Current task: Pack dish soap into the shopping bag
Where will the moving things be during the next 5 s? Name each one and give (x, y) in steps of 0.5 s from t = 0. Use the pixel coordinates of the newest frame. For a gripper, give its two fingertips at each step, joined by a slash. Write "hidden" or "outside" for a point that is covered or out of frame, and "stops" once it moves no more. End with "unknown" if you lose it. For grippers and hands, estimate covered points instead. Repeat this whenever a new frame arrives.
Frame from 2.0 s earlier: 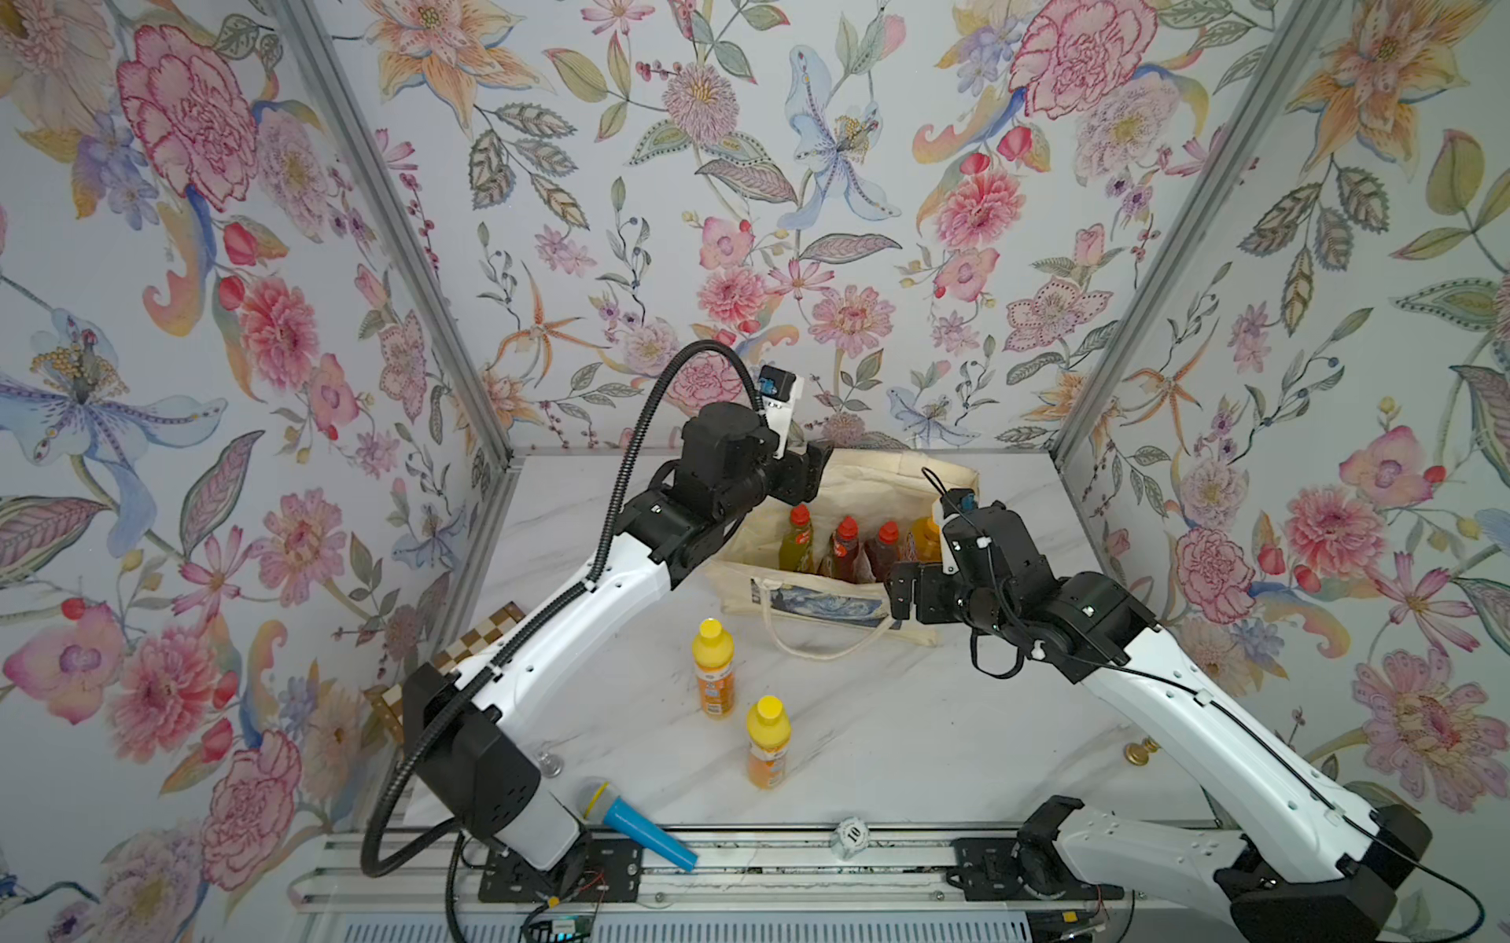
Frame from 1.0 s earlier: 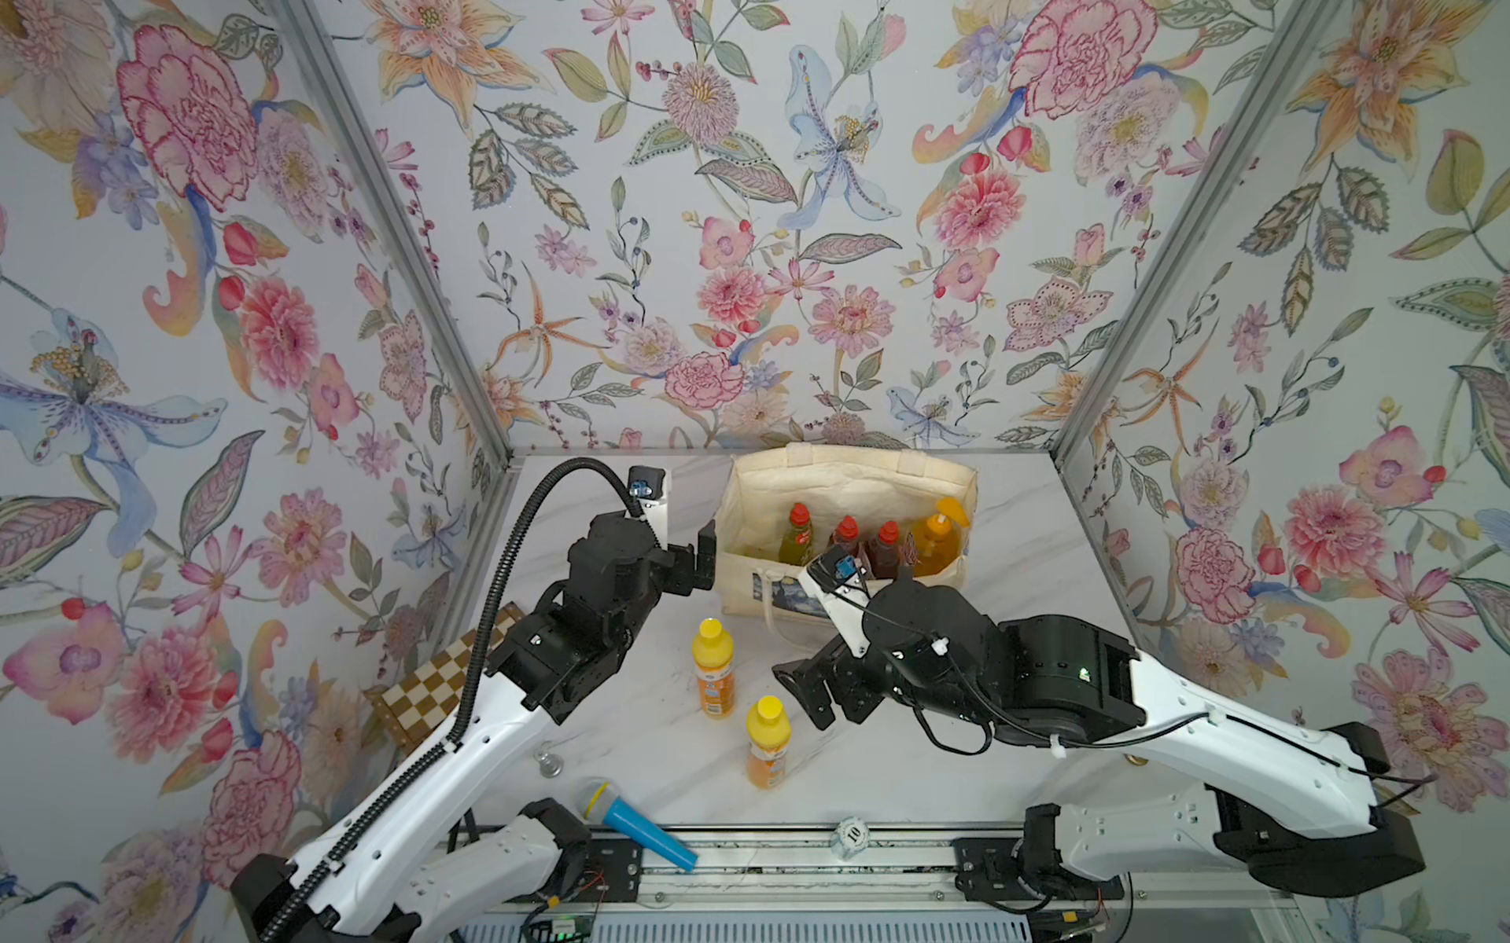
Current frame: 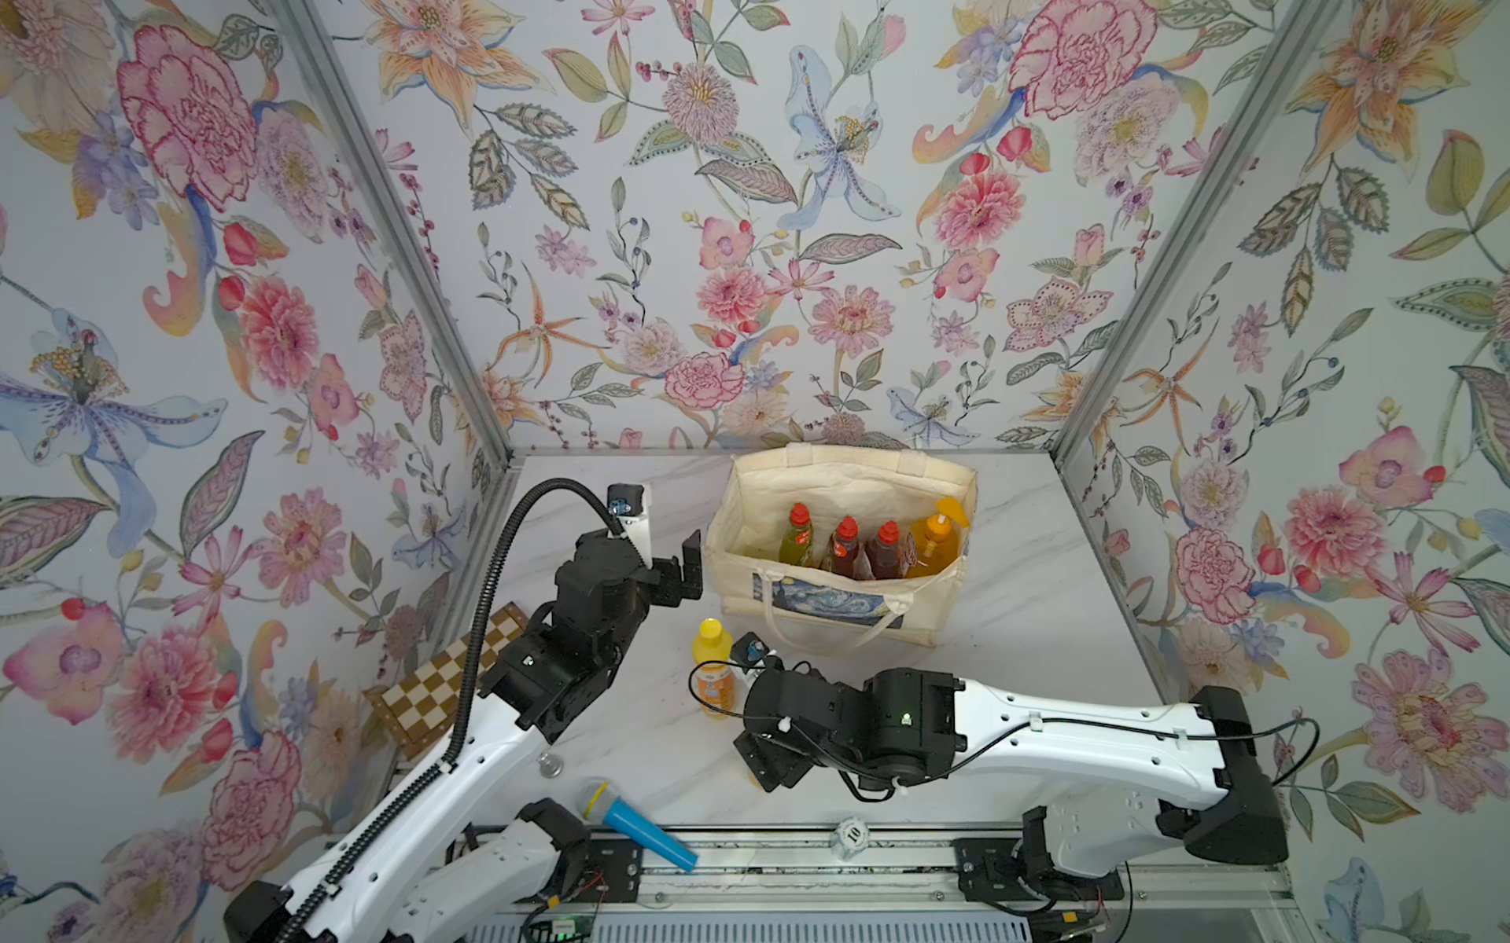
orange dish soap bottle with yellow cap: (767, 743) (767, 743) (767, 743) (767, 743) (767, 743) (776, 705) (815, 563) (800, 498) (768, 490) (755, 505) (754, 518)
left gripper: (654, 526)/(698, 533) (655, 524)/(700, 531) (656, 523)/(701, 530) (658, 523)/(703, 530) (658, 523)/(703, 530) (676, 519)/(719, 528) (706, 526)/(729, 534) (717, 530)/(730, 535) (721, 528)/(731, 533) stops
right gripper: (767, 790)/(739, 738) (774, 786)/(742, 731) (771, 783)/(741, 731) (771, 780)/(743, 728) (781, 773)/(748, 728) (794, 734)/(763, 695) (842, 576)/(813, 544) (819, 509)/(794, 474) (782, 505)/(756, 470) (770, 521)/(746, 486) (769, 534)/(749, 499)

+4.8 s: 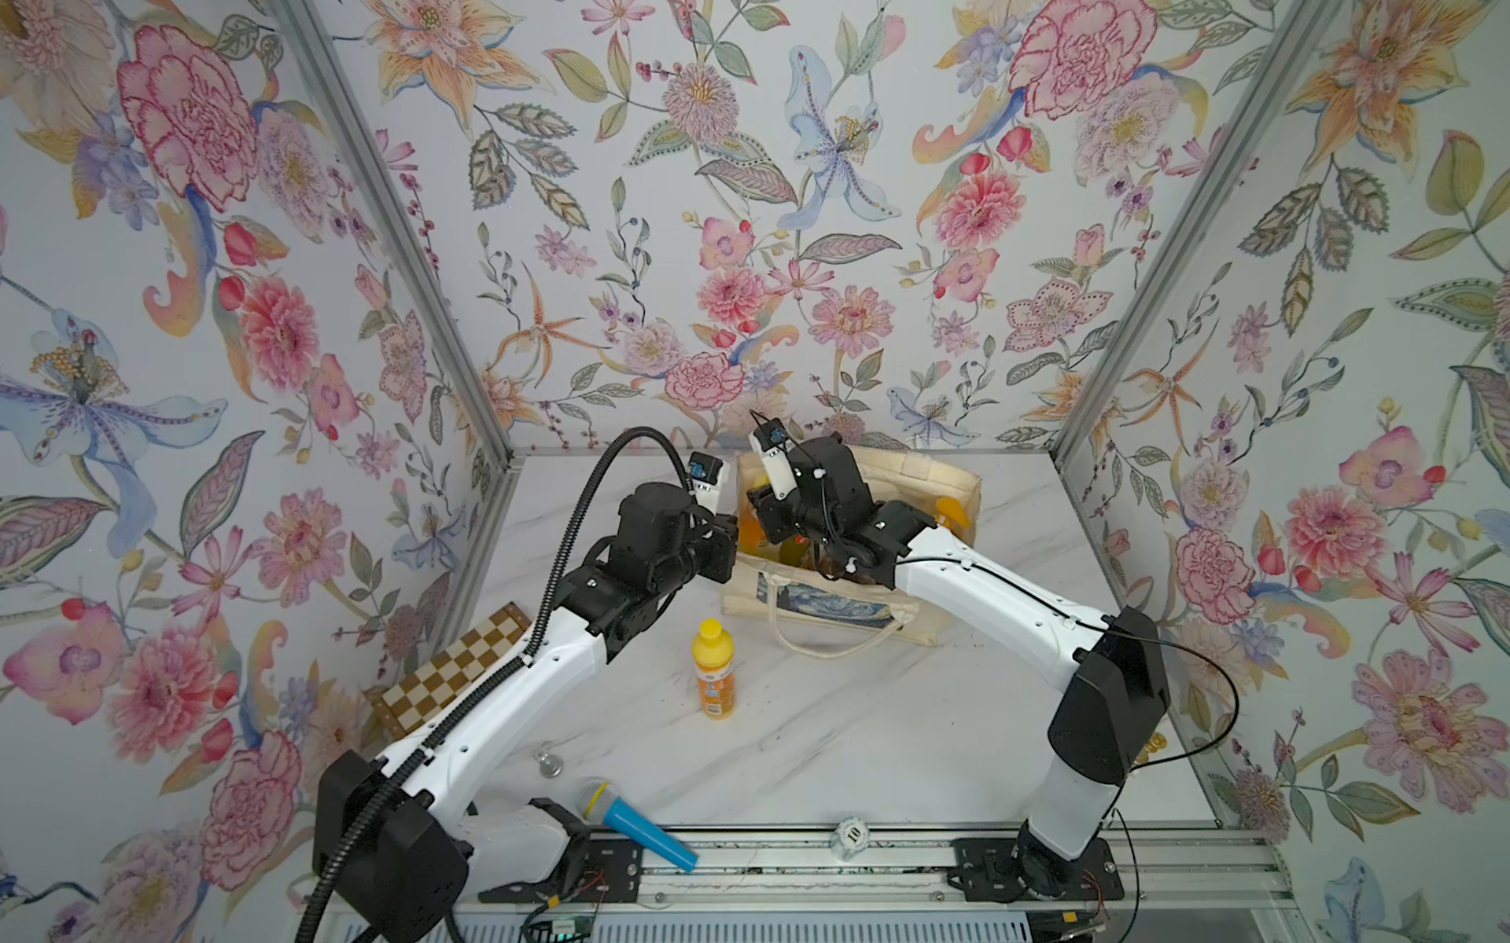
right gripper: (771, 530)/(750, 495) (764, 541)/(745, 507) (759, 543)/(740, 510) (759, 538)/(739, 504) (758, 533)/(736, 498) (754, 529)/(733, 494) (753, 528)/(731, 493) (753, 526)/(731, 490) (753, 519)/(731, 483) (751, 515)/(730, 479) (757, 503)/(732, 463)

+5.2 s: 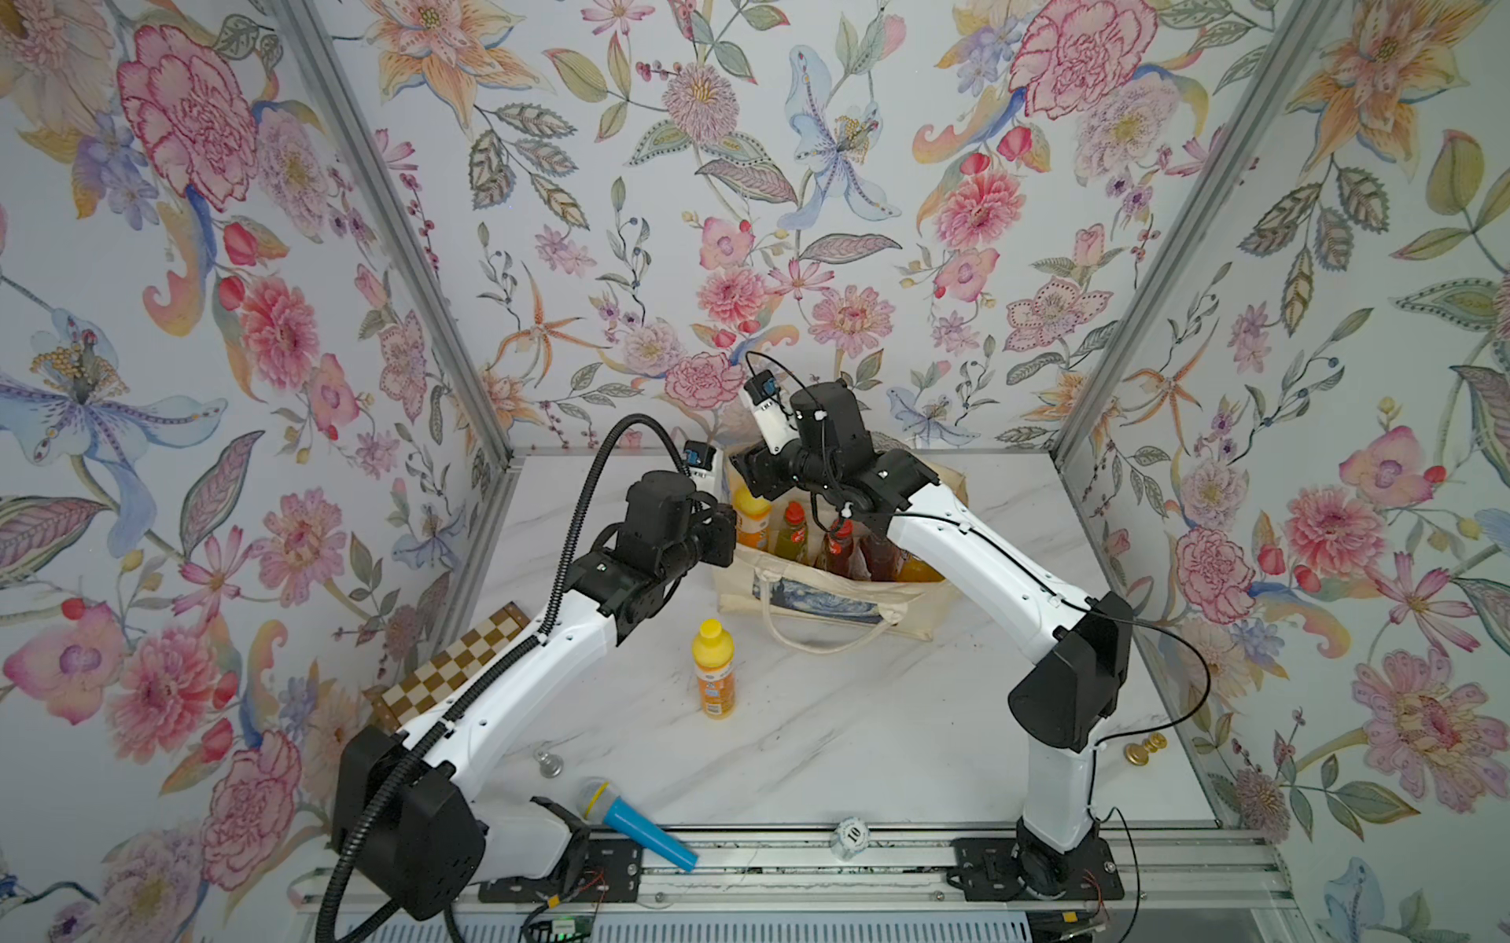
left gripper: (727, 507)/(736, 512) (731, 507)/(743, 512) (713, 490)/(739, 500) (637, 512)/(682, 512) (620, 521)/(665, 521) (603, 531)/(648, 531) stops
right gripper: (760, 497)/(734, 455) (790, 547)/(757, 500) (769, 665)/(729, 613) (729, 724)/(689, 681) (720, 712)/(685, 671) (712, 700)/(680, 660) (709, 694)/(678, 654) (708, 690)/(677, 650) (710, 687)/(679, 647) (711, 688)/(680, 649) (721, 688)/(693, 652)

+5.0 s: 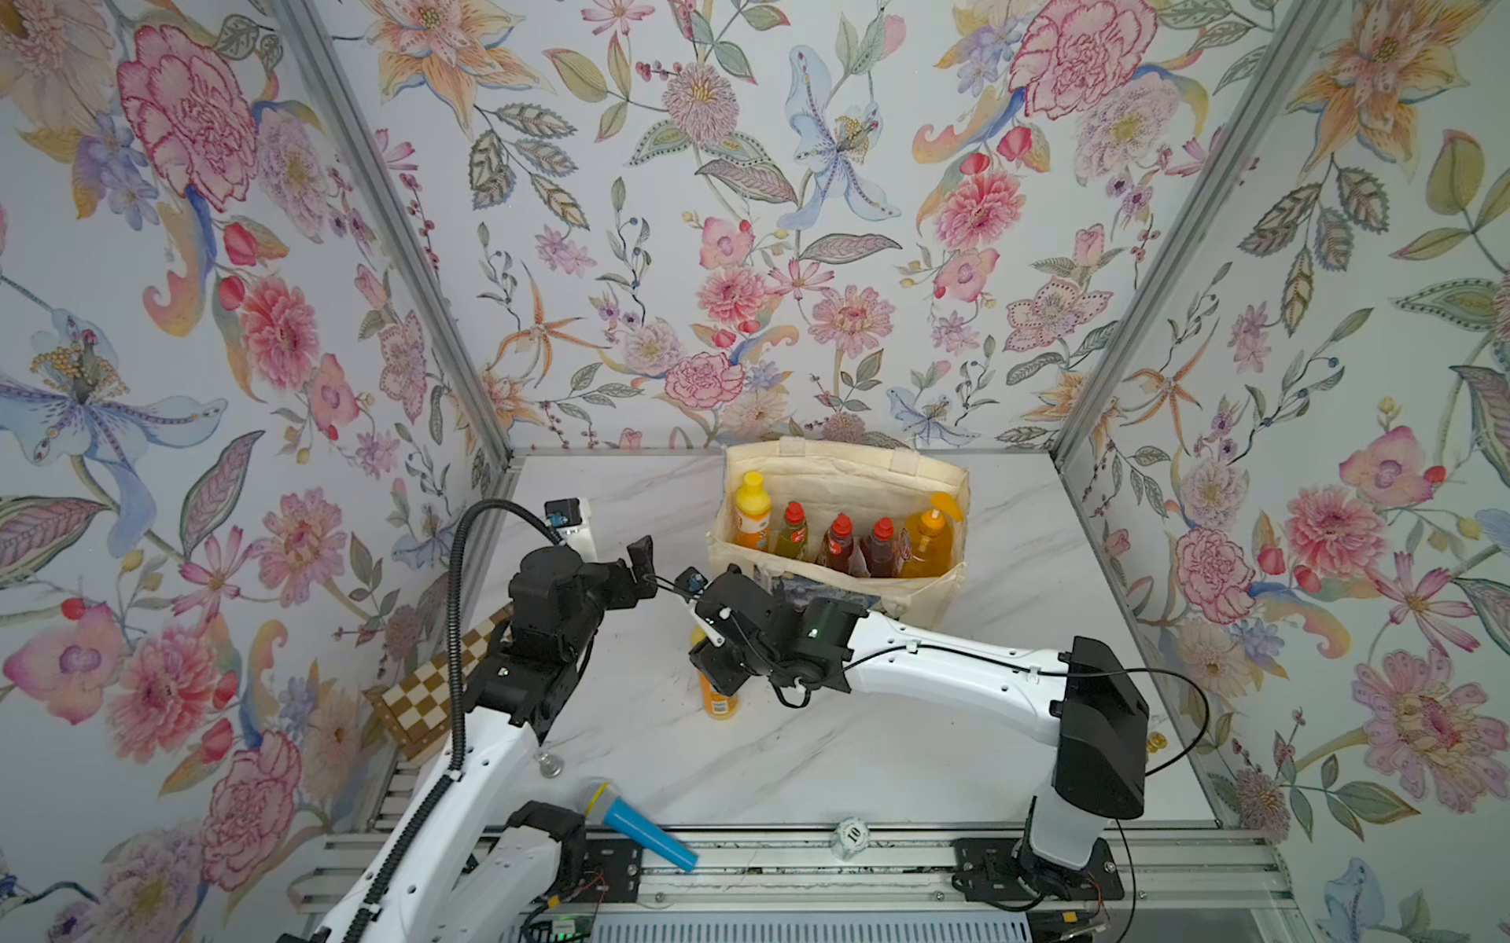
orange dish soap bottle with yellow cap: (715, 667) (729, 658) (771, 594) (822, 520) (814, 498) (781, 506) (765, 520) (764, 528) (760, 539) stops
left gripper: (606, 535)/(651, 535) (628, 535)/(672, 533) (661, 532)/(701, 528) (709, 540)/(742, 537) (739, 544)/(756, 542) (740, 546)/(750, 544) stops
right gripper: (720, 688)/(691, 653) (743, 676)/(713, 643) (789, 609)/(756, 576) (844, 532)/(811, 499) (826, 505)/(796, 472) (786, 516)/(758, 483) (765, 532)/(739, 497) (764, 539)/(739, 506) (764, 555)/(741, 524) stops

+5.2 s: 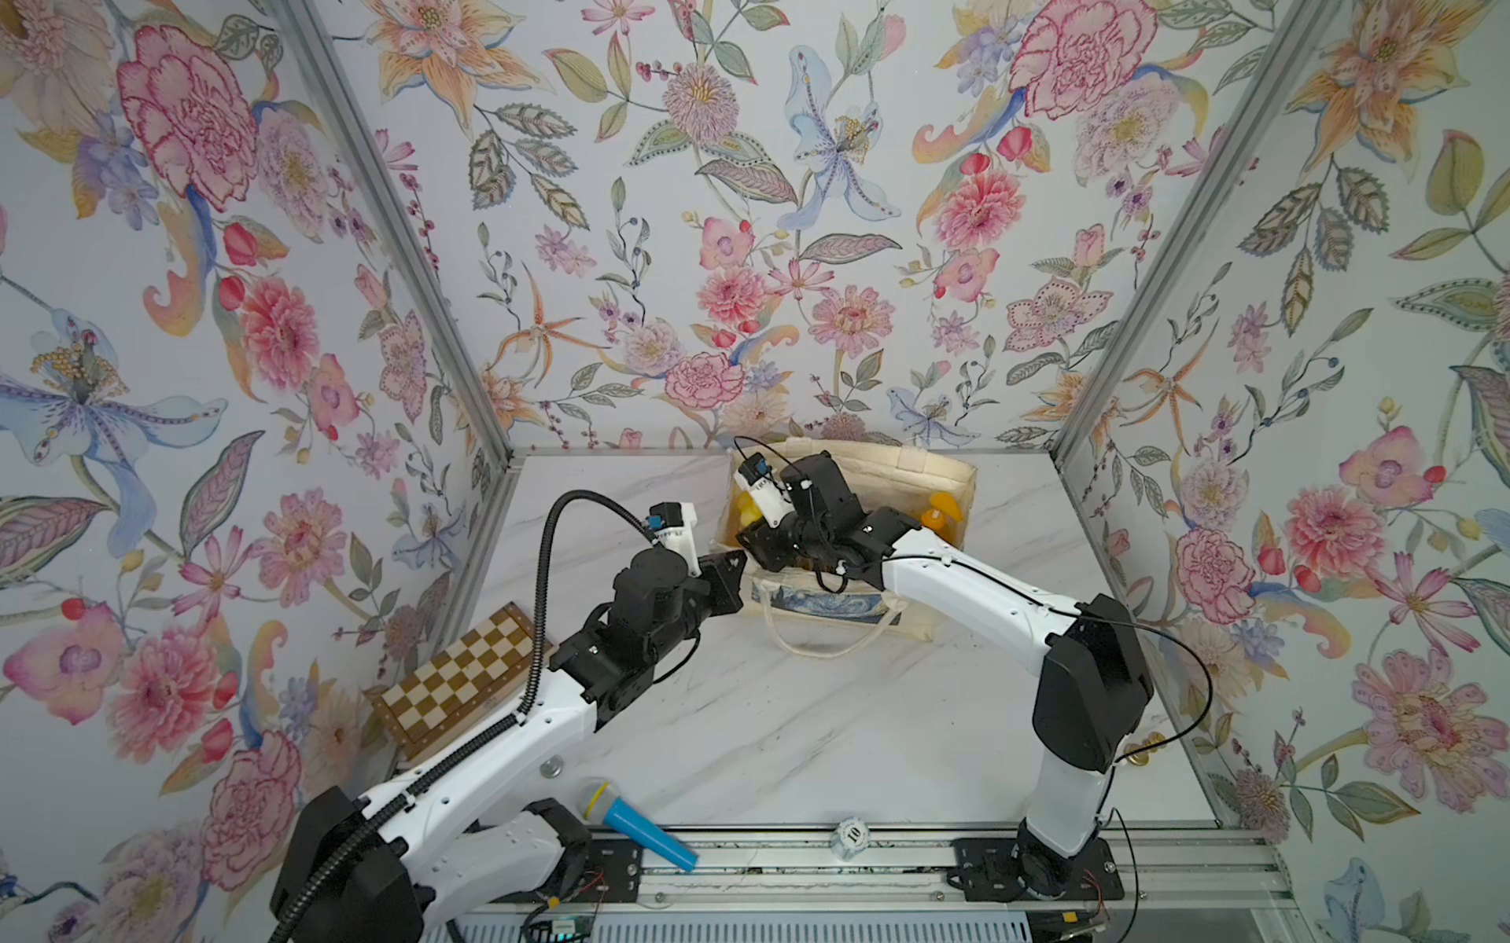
left gripper: (736, 554)/(746, 552) (734, 556)/(744, 554) (731, 556)/(741, 556) (731, 555)/(741, 554) (732, 553)/(741, 551) (734, 552)/(743, 549) (734, 552)/(743, 549) (732, 544)/(747, 542) (724, 528)/(746, 524) (715, 509)/(743, 505) (658, 493)/(705, 483)
right gripper: (762, 566)/(739, 535) (760, 568)/(737, 537) (760, 569)/(736, 538) (759, 571)/(735, 540) (758, 569)/(733, 536) (760, 564)/(732, 526) (760, 555)/(730, 516) (769, 535)/(740, 489) (813, 531)/(791, 478) (866, 533)/(852, 472) (951, 545)/(941, 479)

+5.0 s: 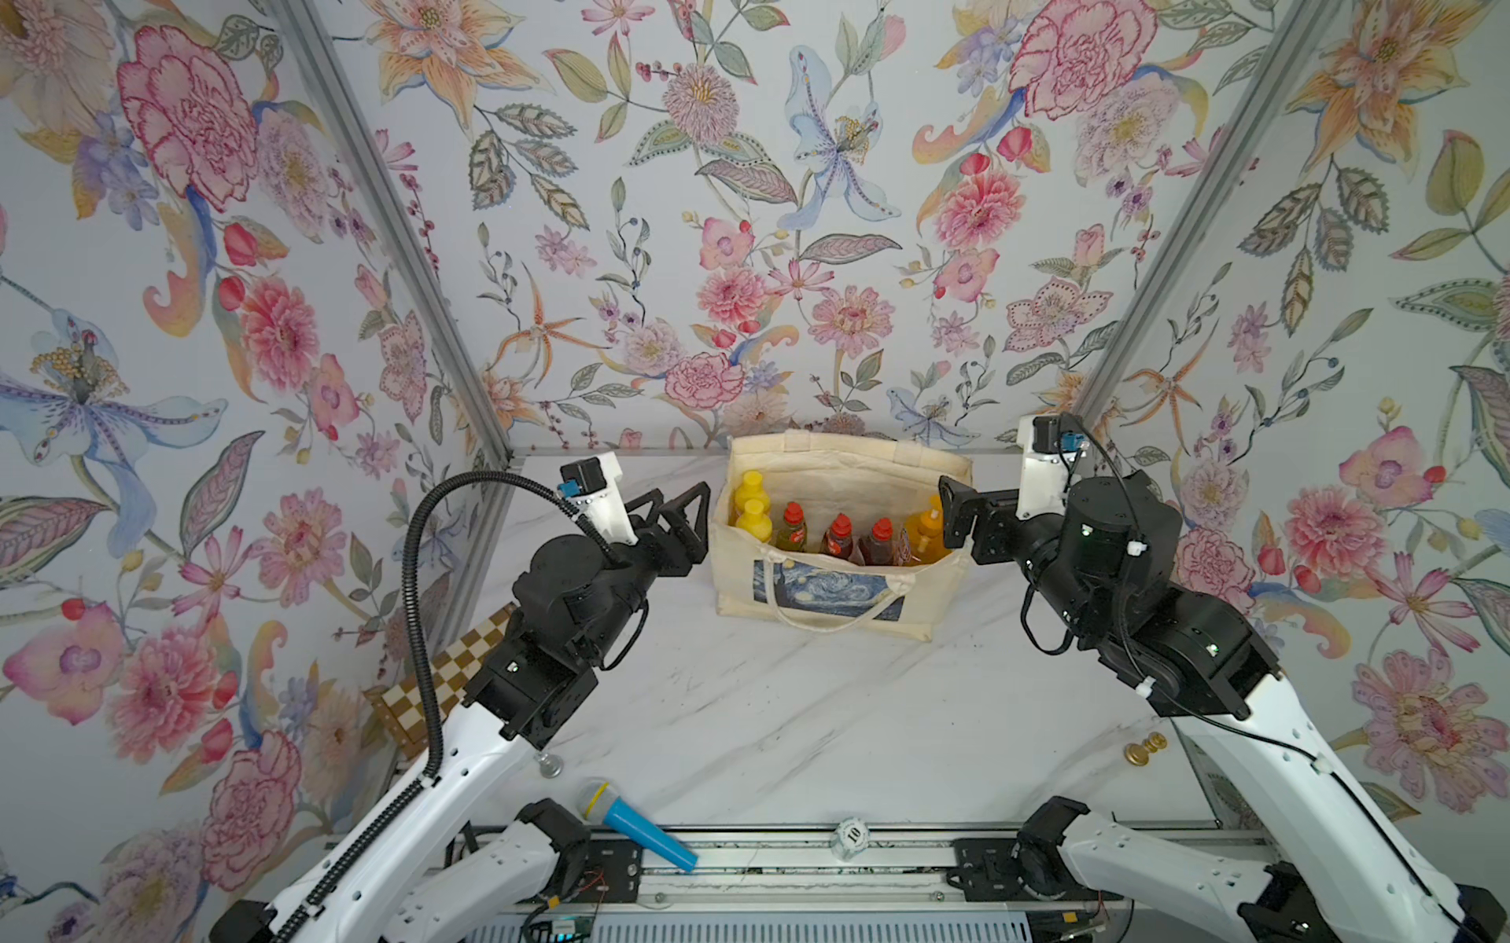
left gripper: (658, 493)/(705, 483) (577, 498)/(648, 483) (534, 513)/(601, 499) (545, 547)/(599, 540) (550, 578)/(602, 573) (562, 583)/(611, 581) (577, 594)/(627, 592) (573, 584)/(624, 582) (566, 573)/(618, 571) stops
right gripper: (951, 545)/(941, 479) (984, 571)/(990, 512) (1006, 606)/(1018, 555) (1017, 632)/(1031, 587) (991, 627)/(1003, 589) (987, 633)/(1005, 591) (984, 632)/(1003, 588) (978, 632)/(994, 586) (971, 629)/(986, 582) (965, 622)/(979, 576) (958, 622)/(965, 578)

